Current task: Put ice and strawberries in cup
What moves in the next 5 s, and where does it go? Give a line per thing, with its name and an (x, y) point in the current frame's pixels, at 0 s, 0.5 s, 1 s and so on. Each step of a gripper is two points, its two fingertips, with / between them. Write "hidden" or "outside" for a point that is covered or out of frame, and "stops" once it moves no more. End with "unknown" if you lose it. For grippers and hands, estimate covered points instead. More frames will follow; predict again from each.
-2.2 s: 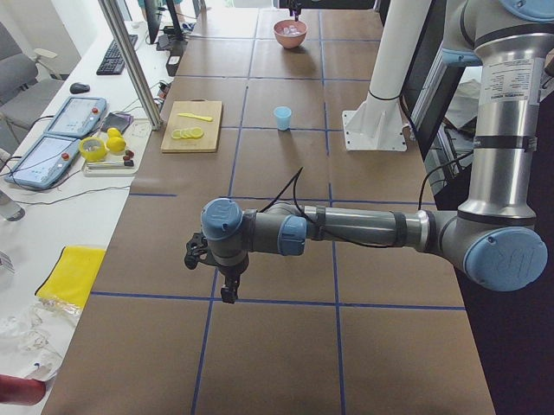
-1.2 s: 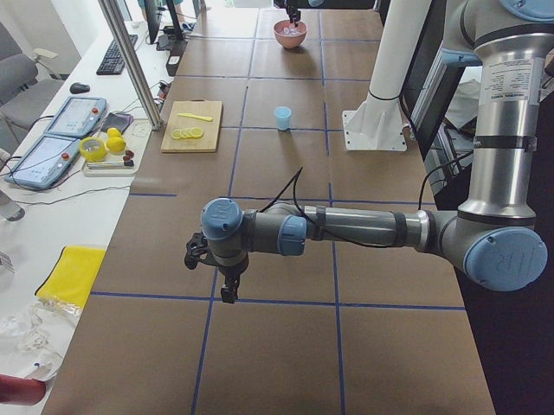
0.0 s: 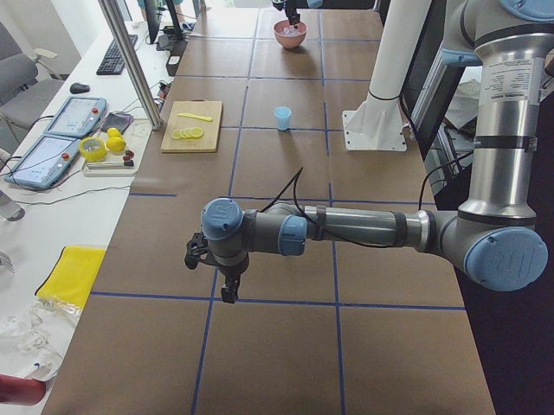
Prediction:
clear ice cube: (295, 30) (295, 30) (295, 30) (294, 27) (293, 22) (291, 16) (288, 23) (285, 43) (281, 64) (282, 82) (284, 99)
right gripper: (296, 29)/(295, 27) (296, 29)/(295, 27) (296, 29)/(295, 27) (295, 26)/(294, 24) (294, 20)/(292, 19) (292, 15)/(289, 15) (290, 22)/(287, 22) (286, 43)/(284, 42) (282, 64)/(280, 62) (282, 82)/(282, 80) (284, 99)/(284, 98)

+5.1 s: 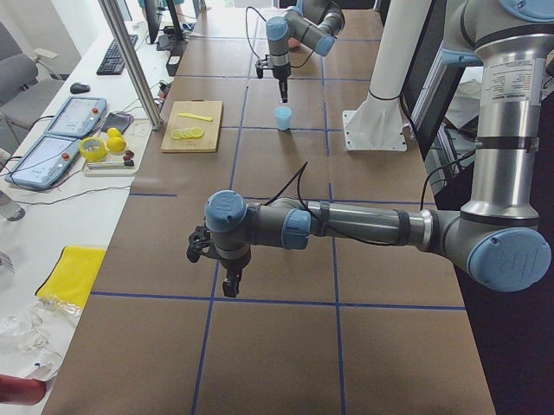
right gripper: (285, 103)/(285, 101) (286, 106)/(286, 104) (286, 109)/(286, 107) (285, 105)/(284, 103) (281, 93)/(280, 91) (277, 81)/(276, 80) (276, 54)/(276, 52) (281, 33)/(281, 31) (289, 18)/(289, 16) (292, 22)/(292, 20) (293, 25)/(293, 23)

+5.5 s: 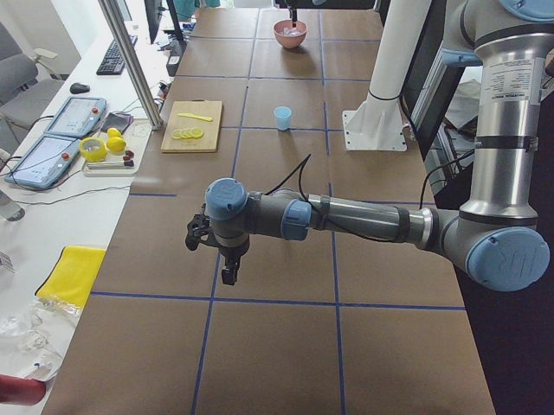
right gripper: (294, 28)/(294, 26) (295, 30)/(295, 28) (295, 32)/(295, 30) (296, 34)/(296, 32) (296, 34)/(296, 32) (295, 34)/(295, 32) (296, 31)/(296, 29) (291, 27)/(291, 26) (281, 24)/(281, 22) (274, 27)/(274, 26) (277, 58)/(277, 57)

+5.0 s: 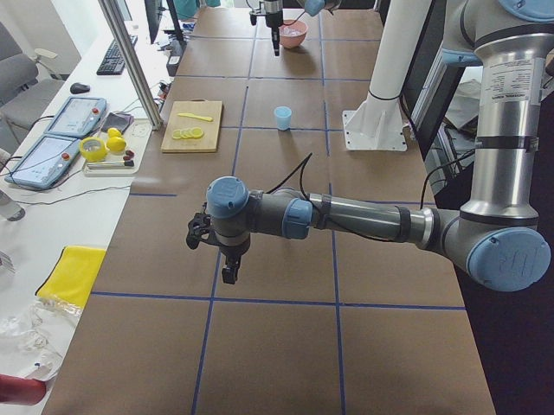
right gripper: (277, 56)/(277, 54) (279, 86)/(279, 85) (281, 101)/(281, 100) (284, 107)/(284, 106) (286, 112)/(286, 111) (285, 112)/(285, 109) (282, 79)/(281, 76) (279, 45)/(278, 43) (280, 30)/(279, 28) (285, 30)/(283, 28) (289, 30)/(288, 28)

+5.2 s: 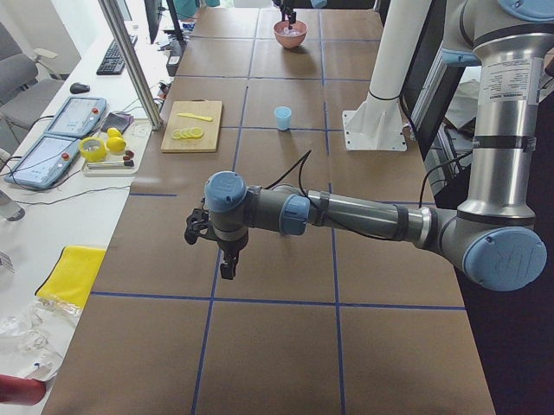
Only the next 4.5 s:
right gripper: (291, 29)/(290, 28) (290, 31)/(290, 29) (290, 33)/(289, 31) (290, 34)/(289, 32) (290, 34)/(289, 32) (290, 33)/(289, 31) (289, 32)/(288, 30) (282, 29)/(280, 27) (274, 25)/(271, 24) (269, 23)/(267, 22)

